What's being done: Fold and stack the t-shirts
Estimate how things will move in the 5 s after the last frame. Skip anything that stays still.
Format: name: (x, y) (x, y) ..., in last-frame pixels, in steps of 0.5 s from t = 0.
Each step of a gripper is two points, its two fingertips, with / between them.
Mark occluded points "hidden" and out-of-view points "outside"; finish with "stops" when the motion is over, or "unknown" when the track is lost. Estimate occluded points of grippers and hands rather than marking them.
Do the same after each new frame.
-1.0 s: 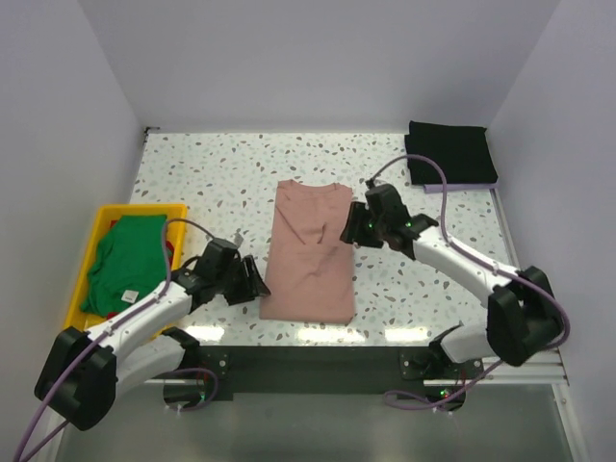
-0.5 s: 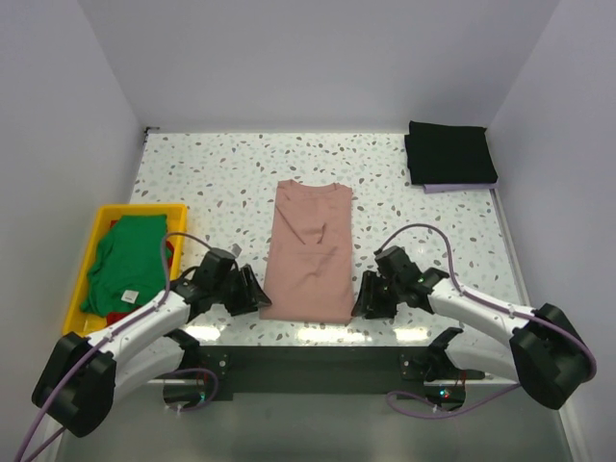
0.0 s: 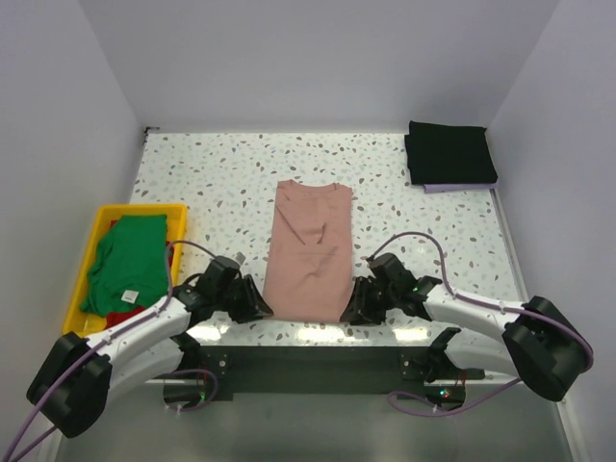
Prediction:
pink t-shirt: (310, 252) (311, 261) (312, 262) (313, 250) (315, 237) (311, 221) stops
robot's left gripper: (264, 316)/(271, 313) (269, 320)/(269, 320) (278, 320)/(278, 320) (281, 276)/(281, 276) (278, 217)/(278, 217) (264, 190)/(277, 178) (287, 190)/(288, 189) (279, 197)/(279, 197) (277, 192)/(281, 189) (328, 216)/(328, 216) (332, 234)/(332, 234)
robot's right gripper: (341, 320)/(350, 323) (350, 321)/(350, 321) (362, 321)/(362, 321) (357, 286)/(358, 286) (347, 210)/(347, 210) (340, 182)/(355, 189) (332, 196)/(346, 199) (337, 231)/(347, 233) (339, 225)/(356, 228) (345, 197)/(362, 202) (339, 203)/(354, 207)

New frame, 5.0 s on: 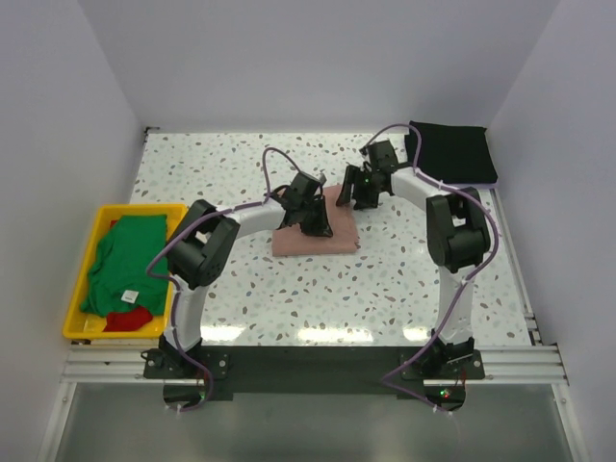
pink t-shirt: (314, 222) (314, 222) (314, 223) (347, 199) (379, 172) (400, 149) (415, 139) (429, 137) (438, 140) (441, 148) (444, 149)
robot's left gripper: (332, 234)/(332, 234) (332, 234)/(332, 234) (328, 232)/(328, 232) (286, 211)/(287, 211) (276, 242)/(276, 242) (274, 250)/(274, 250) (275, 252)/(275, 252) (275, 254)/(275, 254) (275, 256)/(275, 256) (276, 257)/(277, 257) (274, 251)/(278, 251)
robot's right gripper: (338, 204)/(353, 208) (332, 207)/(345, 211) (339, 209)/(340, 209) (367, 185)/(368, 185) (400, 133)/(401, 133) (415, 111)/(415, 111) (426, 112)/(427, 112) (445, 105)/(445, 105) (455, 114)/(456, 114) (457, 129)/(488, 129) (451, 128)/(483, 137)

